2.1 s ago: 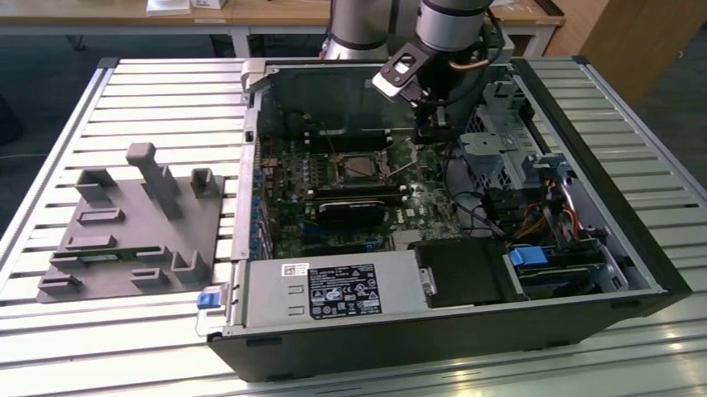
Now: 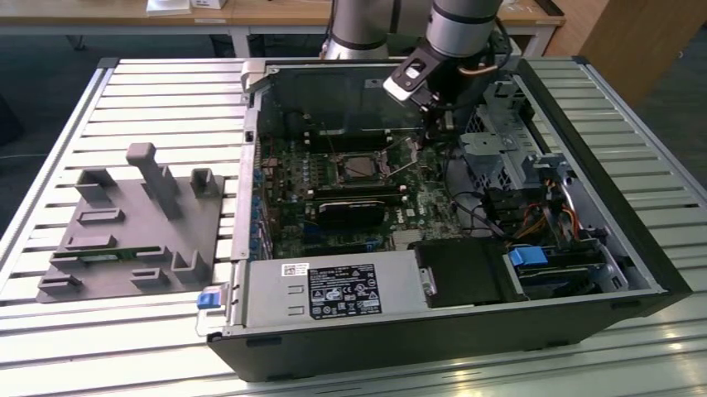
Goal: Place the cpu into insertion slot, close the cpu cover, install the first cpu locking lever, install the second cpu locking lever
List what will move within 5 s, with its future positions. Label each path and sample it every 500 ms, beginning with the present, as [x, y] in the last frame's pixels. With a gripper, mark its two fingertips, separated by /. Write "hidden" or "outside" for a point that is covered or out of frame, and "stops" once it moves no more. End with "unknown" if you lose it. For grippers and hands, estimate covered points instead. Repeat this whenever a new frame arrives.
metal CPU socket cover: [399, 156] [398, 155] [397, 155] [396, 155] [396, 154] [394, 154] [391, 153] [388, 152] [384, 152] [380, 152] [377, 153]
gripper: [434, 160]/[434, 160] [433, 162]/[433, 161] [432, 163]/[432, 162] [428, 163]/[428, 163] [423, 164]/[423, 163] [419, 164]/[419, 164] [414, 165]/[414, 165] [407, 166]/[407, 166] [399, 167]/[399, 166] [393, 168]/[393, 167] [387, 171]/[387, 171]

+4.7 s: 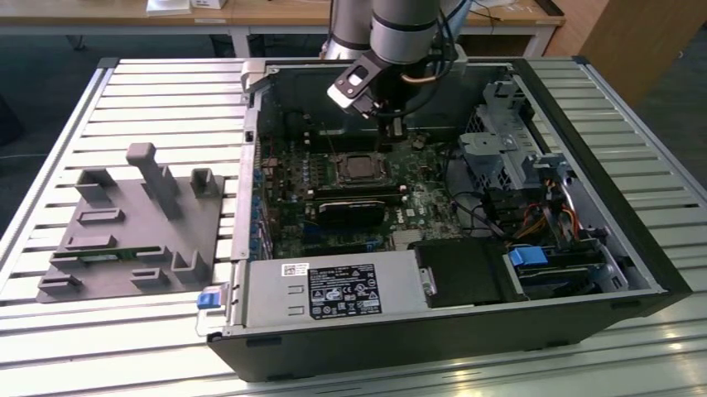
metal CPU socket cover: [379, 152] [376, 153] [374, 154] [372, 155] [370, 155] [370, 156] [369, 156] [369, 157] [368, 158] [366, 160] [364, 162]
gripper: [390, 169]/[390, 168] [386, 172]/[386, 172] [382, 173]/[382, 173] [379, 174]/[378, 174] [376, 174]/[376, 174] stops

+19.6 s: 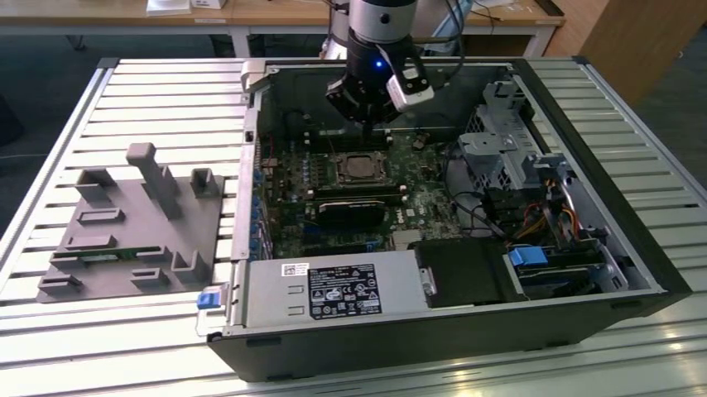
gripper: [371, 159]/[371, 159] [370, 159]/[370, 159] [363, 160]/[362, 160] [355, 160]/[354, 160] [347, 162]/[346, 162] [338, 163]/[338, 163] [331, 163]/[331, 163] [324, 163]/[324, 163] [322, 160]/[322, 160] [321, 155]/[321, 155] [323, 153]/[323, 153]

